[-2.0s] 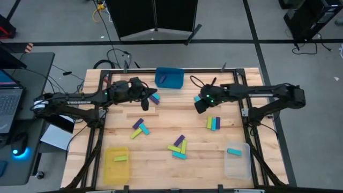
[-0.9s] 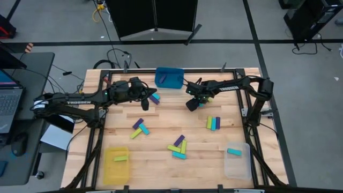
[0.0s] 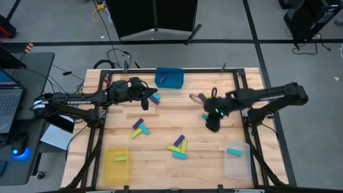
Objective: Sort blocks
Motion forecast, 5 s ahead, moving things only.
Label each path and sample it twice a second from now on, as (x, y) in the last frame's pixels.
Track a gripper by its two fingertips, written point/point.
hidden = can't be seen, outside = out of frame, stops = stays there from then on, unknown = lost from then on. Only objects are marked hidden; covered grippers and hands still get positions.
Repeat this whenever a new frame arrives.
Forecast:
cyan block: (207, 118) hidden hidden hidden hidden hidden hidden (235, 159) stops
robot's left gripper: (158, 90)/(158, 90) (159, 101)/(159, 101) (159, 107)/(159, 107) (159, 108)/(159, 108) (159, 107)/(159, 108) (159, 106)/(159, 106) (159, 105)/(159, 105) stops
robot's right gripper: (207, 122)/(209, 119) (230, 151)/(231, 146) (237, 164)/(237, 159) (233, 161)/(234, 157) (233, 162)/(234, 156) (240, 159)/(240, 152) (226, 131)/(226, 131) (214, 123)/(219, 122) (215, 123)/(220, 124) (218, 123)/(223, 124) (219, 123)/(222, 123)

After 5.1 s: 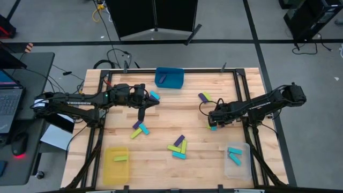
purple block: (221, 121) hidden hidden hidden (178, 79) stops
robot's left gripper: (159, 103)/(159, 103) (159, 99)/(159, 99) (159, 97)/(159, 97) (159, 97)/(159, 97) (159, 96)/(159, 96) (159, 96)/(159, 96) (159, 96)/(159, 96) (156, 100)/(156, 100) (143, 118)/(143, 118) (137, 132)/(137, 132) (136, 135)/(138, 140)
robot's right gripper: (220, 122)/(222, 122) (199, 105)/(201, 104) (169, 80)/(171, 80) (172, 78)/(173, 78) (178, 79)/(180, 79) (178, 79)/(181, 79) (178, 74)/(179, 74) (177, 88)/(177, 88) (185, 90)/(185, 89) (191, 81)/(191, 81) (192, 82)/(192, 82)

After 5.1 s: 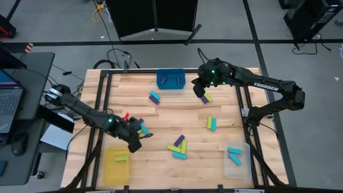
lime green block: (136, 133) (136, 133) (135, 132) (136, 133) (139, 135) (127, 150) (119, 166) (119, 164) (121, 160) (123, 165) (122, 163)
robot's left gripper: (136, 135)/(138, 140) (133, 134)/(136, 139) (133, 133)/(136, 137) (133, 134)/(136, 136) (137, 135)/(138, 138) (123, 149)/(123, 153) (116, 167)/(116, 170) (116, 164)/(116, 167) (118, 160)/(118, 163) (120, 166)/(120, 170) (119, 165)/(119, 169)

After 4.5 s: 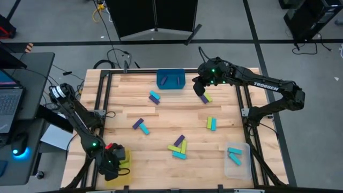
lime green block: (123, 156) hidden hidden hidden hidden hidden (117, 148) (116, 148) hidden hidden hidden
yellow plastic bin: (118, 168) (119, 168) (119, 167) (120, 167) (120, 166) (118, 162) stops
robot's left gripper: (120, 166)/(120, 170) (119, 165)/(119, 169) (118, 164)/(119, 170) (119, 165)/(119, 169) (122, 171)/(122, 172) (118, 165)/(118, 165) (118, 175)/(117, 175) (108, 176)/(108, 176) (115, 164)/(115, 165) (126, 153)/(126, 153) (127, 152)/(127, 152)

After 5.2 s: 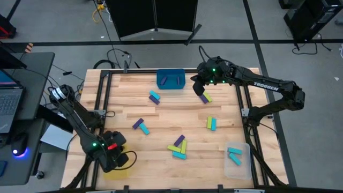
robot's left gripper: (124, 148)/(124, 148) (127, 149)/(127, 149) (126, 153)/(126, 153) (132, 143)/(132, 143) (145, 126)/(145, 126) (158, 129)/(158, 129) (159, 124)/(159, 124) (159, 123)/(159, 123) (159, 124)/(159, 124) (159, 122)/(159, 122) (160, 113)/(160, 113)
robot's right gripper: (191, 79)/(191, 79) (191, 79)/(191, 79) (193, 82)/(193, 82) (194, 103)/(194, 102) (187, 117)/(186, 116) (186, 136)/(185, 133) (181, 144)/(179, 138) (180, 146)/(177, 139) (181, 146)/(178, 139) (179, 137)/(178, 134) (172, 94)/(175, 92)

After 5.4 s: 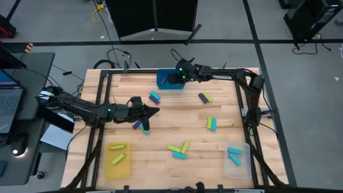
robot's right gripper: (173, 79)/(176, 79) (172, 76)/(175, 76) (174, 78)/(177, 78) (173, 81)/(176, 81) (171, 80)/(177, 80) (178, 74)/(179, 74) (185, 99)/(185, 99) (200, 114)/(201, 114) (211, 126)/(211, 126) (214, 127)/(217, 127) (213, 124)/(218, 124)

